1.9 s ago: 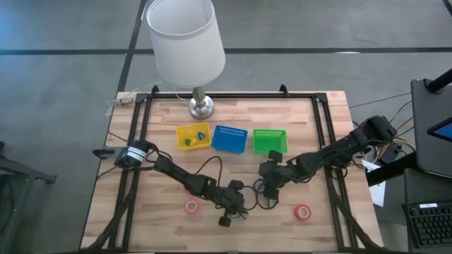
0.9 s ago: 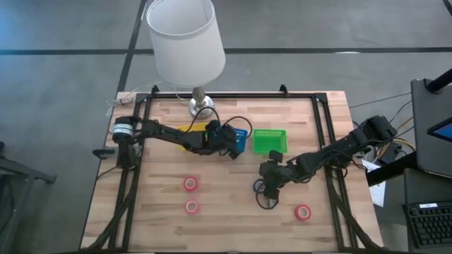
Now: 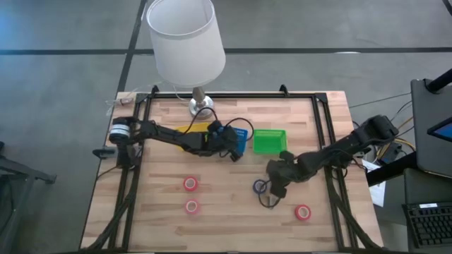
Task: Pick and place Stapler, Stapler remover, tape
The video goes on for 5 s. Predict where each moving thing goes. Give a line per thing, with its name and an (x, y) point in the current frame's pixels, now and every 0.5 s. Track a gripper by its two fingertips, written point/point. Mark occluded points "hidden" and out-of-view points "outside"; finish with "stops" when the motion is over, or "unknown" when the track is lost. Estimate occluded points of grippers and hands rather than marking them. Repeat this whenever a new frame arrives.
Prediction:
pale mini stapler: hidden hidden hidden hidden hidden hidden hidden hidden hidden (251, 143) (240, 142)
robot's left gripper: (235, 134)/(238, 138) (239, 145)/(241, 149) (239, 147)/(241, 150) (239, 147)/(241, 150) (239, 147)/(241, 150) (239, 147)/(241, 150) (239, 147)/(241, 150) (239, 149)/(241, 153) (239, 167)/(241, 172) (237, 178)/(238, 182) (235, 177)/(237, 181)
robot's right gripper: (272, 179)/(274, 172) (288, 177)/(292, 171) (294, 181)/(299, 175) (292, 181)/(297, 176) (288, 179)/(293, 174) (288, 178)/(293, 174) (282, 182)/(285, 177) (283, 182)/(284, 181) (271, 177)/(272, 175) (249, 152)/(250, 150) (237, 144)/(237, 142)

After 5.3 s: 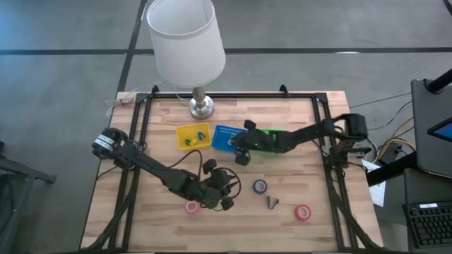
dark metal staple remover: (272, 202) (272, 202) (272, 202) (272, 202) (272, 202) (272, 202) (272, 202) (271, 202) (269, 202) (268, 203) (260, 177)
robot's right gripper: (230, 142)/(231, 141) (229, 144)/(230, 140) (242, 151)/(243, 145) (265, 179)/(266, 173) (277, 195)/(279, 190) (274, 204)/(274, 199) (274, 207)/(273, 201) (273, 207)/(271, 202) (272, 205)/(270, 202) (270, 206)/(269, 204) (262, 188)/(261, 186)

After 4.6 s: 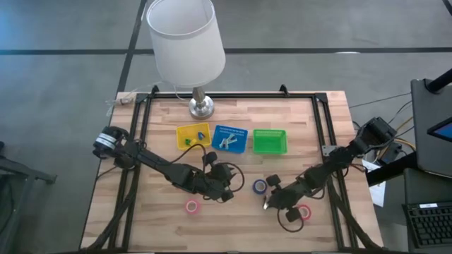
pale blue mini stapler: (232, 140) (232, 140) (232, 140) (232, 140) (232, 139) (235, 140) (237, 142) (240, 144) stops
dark metal staple remover: (268, 203) (258, 170) (248, 144) (240, 144) (238, 145) (239, 146) (240, 148) stops
blue tape roll: (260, 186) (260, 186) (260, 186) (260, 186) (260, 186) (260, 186) (260, 186) (260, 186) (260, 186) (261, 187) (267, 170)
robot's right gripper: (269, 206)/(268, 204) (260, 179)/(259, 177) (249, 142)/(250, 140) (239, 147)/(239, 145) (237, 146)/(238, 144) (239, 151)/(240, 145) (243, 157)/(244, 151) (265, 184)/(265, 177) (261, 182)/(262, 176) (260, 184)/(261, 180) (264, 174)/(265, 173)

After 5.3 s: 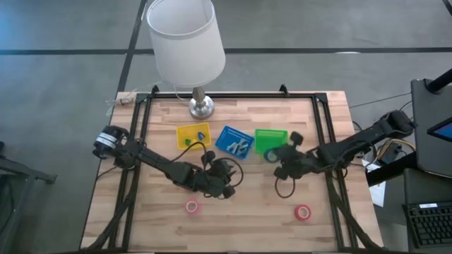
blue tape roll: (271, 155) (278, 143) (278, 145) (277, 145) hidden hidden hidden hidden hidden hidden hidden
robot's left gripper: (233, 166)/(235, 170) (230, 167)/(233, 170) (229, 168)/(232, 171) (229, 168)/(232, 171) (230, 178)/(232, 182) (210, 180)/(213, 183) (204, 181)/(209, 185) (196, 180)/(200, 184) (194, 181)/(199, 185) stops
robot's right gripper: (273, 151)/(273, 149) (280, 138)/(281, 137) (279, 142)/(280, 141) (277, 143)/(279, 140) (271, 148)/(273, 142) stops

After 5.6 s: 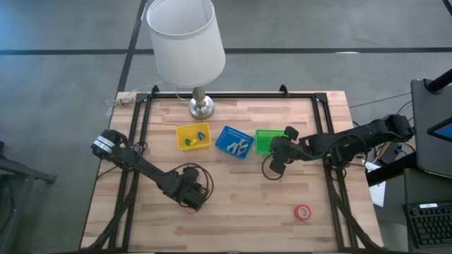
red tape roll: hidden hidden (227, 167) (232, 165) (237, 162) (238, 159) (240, 159) (242, 157) (242, 158) (245, 156) (258, 147)
robot's left gripper: (192, 184)/(198, 187) (208, 182)/(210, 183) (231, 178)/(231, 181) (236, 165)/(237, 167) (243, 164)/(244, 166) (243, 161)/(244, 163) (244, 160)/(245, 162) (246, 159)/(247, 161) (246, 159)/(248, 162) (245, 158)/(249, 163) (245, 160)/(249, 166)
robot's right gripper: (270, 151)/(272, 145) (269, 151)/(272, 145) (254, 160)/(255, 155) (249, 159)/(251, 154) (245, 160)/(247, 155) (245, 161)/(247, 155) (244, 161)/(246, 155) (244, 162)/(246, 155) (244, 161)/(245, 156) (246, 161)/(247, 156) (258, 150)/(260, 146)

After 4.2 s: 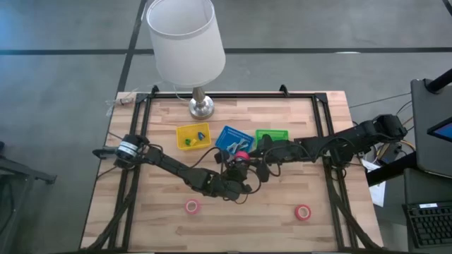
red tape roll: (242, 158) (246, 155) (265, 142) (268, 142) (269, 145) (269, 145) (267, 144) (267, 146) (268, 146) (269, 144) (269, 143)
robot's left gripper: (246, 159)/(249, 163) (245, 158)/(250, 165) (244, 160)/(249, 166) (244, 160)/(249, 166) (245, 160)/(249, 167) (245, 161)/(249, 167) (245, 161)/(249, 167) (245, 161)/(249, 167) (245, 160)/(249, 167) (246, 165)/(250, 172) (238, 177)/(241, 185)
robot's right gripper: (245, 161)/(246, 156) (249, 158)/(251, 154) (266, 145)/(269, 141) (268, 145)/(272, 142) (266, 148)/(269, 144) (268, 148)/(272, 144) (268, 146)/(271, 143) (266, 149)/(268, 146) (267, 145)/(270, 141) (272, 142)/(277, 137) (271, 142)/(275, 136)

